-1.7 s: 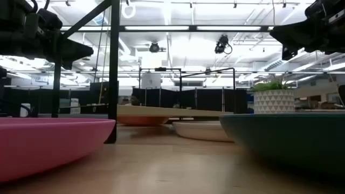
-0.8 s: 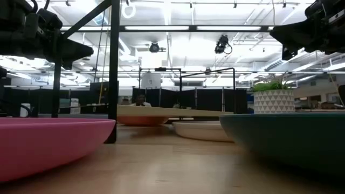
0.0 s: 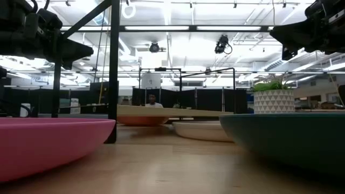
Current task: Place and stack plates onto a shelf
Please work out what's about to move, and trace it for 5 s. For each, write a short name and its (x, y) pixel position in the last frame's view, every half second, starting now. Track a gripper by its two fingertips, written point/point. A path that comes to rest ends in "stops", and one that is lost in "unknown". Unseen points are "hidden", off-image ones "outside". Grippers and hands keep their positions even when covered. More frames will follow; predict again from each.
peach plate: hidden hidden hidden hidden hidden hidden hidden hidden hidden (265, 93) (199, 73)
robot's left gripper: (93, 51)/(91, 49) (92, 51)/(91, 48) (93, 50)/(92, 46) (93, 41)/(92, 38) (91, 24)/(90, 21) (83, 3)/(81, 1) (83, 3)/(81, 1) (84, 6)/(82, 3) stops
robot's right gripper: (272, 31)/(269, 33) (272, 26)/(270, 28) (277, 3)/(275, 6) (252, 24)/(252, 27) (240, 63)/(240, 64) (243, 87)/(245, 89) (291, 115)/(287, 115) (310, 126)/(306, 125) (317, 130)/(317, 130) (276, 77)/(275, 77) (206, 65)/(206, 65)

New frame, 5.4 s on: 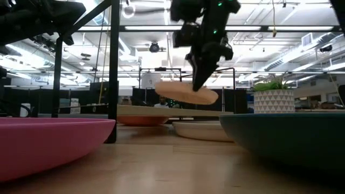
peach plate: (187, 93) (192, 103) (194, 106) stops
beige plate: (224, 131) (224, 131) (224, 131) (224, 131) (224, 131) (224, 131) (224, 131) (234, 127) (258, 117) (260, 93) (220, 65)
robot's right gripper: (195, 90)/(195, 90) (201, 105)/(200, 105) (201, 99)/(200, 98) (211, 83)/(210, 85) (297, 117)/(285, 115) (296, 125)/(286, 123) (293, 124)/(283, 123) (299, 136)/(292, 135) (326, 128)/(324, 128) (308, 90)/(308, 90) (243, 58)/(243, 58)

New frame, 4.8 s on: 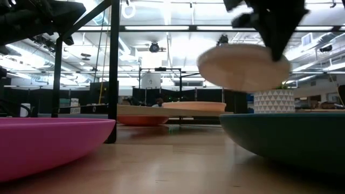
beige plate: (244, 67) (184, 60) (189, 80) (193, 92) (195, 95) (196, 97) (196, 101) stops
robot's right gripper: (273, 62)/(273, 62) (205, 65)/(205, 65) (208, 89)/(207, 89) (212, 94)/(211, 93) (214, 93)/(212, 92) (218, 93)/(216, 92) (218, 89)/(214, 86) (229, 89)/(226, 87) (260, 100)/(256, 99) (275, 97)/(267, 99) (298, 115)/(285, 118)

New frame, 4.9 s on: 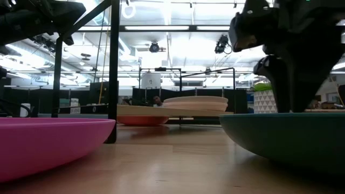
dark green plate: (302, 142) (302, 142) (243, 115) (184, 88) (145, 76) (136, 85) (127, 95) (126, 95) stops
robot's right gripper: (295, 112)/(283, 114) (305, 129)/(299, 129) (250, 102)/(250, 102) (194, 64)/(194, 64) (157, 74)/(157, 74) (146, 87)/(147, 87) (146, 86)/(147, 87) (144, 88)/(145, 87) (144, 96)/(145, 96) (142, 99)/(143, 99) (153, 70)/(153, 70)

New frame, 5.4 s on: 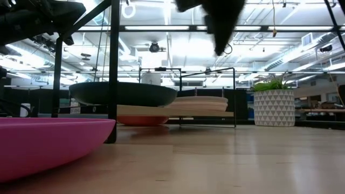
light green plate: hidden hidden hidden hidden (339, 131) (266, 87) (207, 75) (192, 85) (194, 96) (194, 98) (194, 100)
robot's right gripper: (218, 54)/(218, 55) outside outside outside outside (294, 62)/(294, 62) (222, 74)/(222, 74) (210, 85)/(210, 85) (211, 90)/(209, 89) (216, 86)/(215, 84) (226, 90)/(224, 88)

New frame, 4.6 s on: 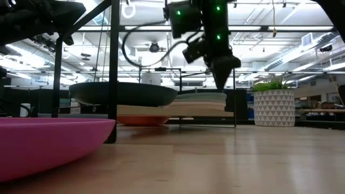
blue plate: (74, 120) (74, 120) (74, 120) (74, 120) (74, 120) (74, 120) (74, 120) (74, 120) (80, 119) (95, 96) (111, 74)
orange plate: (141, 120) (141, 120) (141, 120) (141, 120) (141, 120) (141, 120) (141, 120) (141, 120) (147, 120) stops
robot's left gripper: (85, 8)/(83, 5) (85, 8)/(83, 5) (85, 8)/(83, 5) (84, 6)/(82, 3) (100, 43)/(100, 43) (95, 91)/(97, 89) (91, 113)/(94, 111) (94, 117)/(95, 118) (91, 119)/(91, 119) (93, 94)/(93, 94) (104, 61)/(104, 61)
robot's right gripper: (221, 89)/(219, 87) (223, 88)/(222, 86) (214, 92)/(212, 89) (236, 84)/(235, 81) (231, 65)/(230, 64) (230, 64)/(229, 63) (223, 60)/(223, 59) (223, 60)/(222, 60) (223, 60)/(222, 59) (223, 60)/(222, 59) (236, 55)/(235, 55)

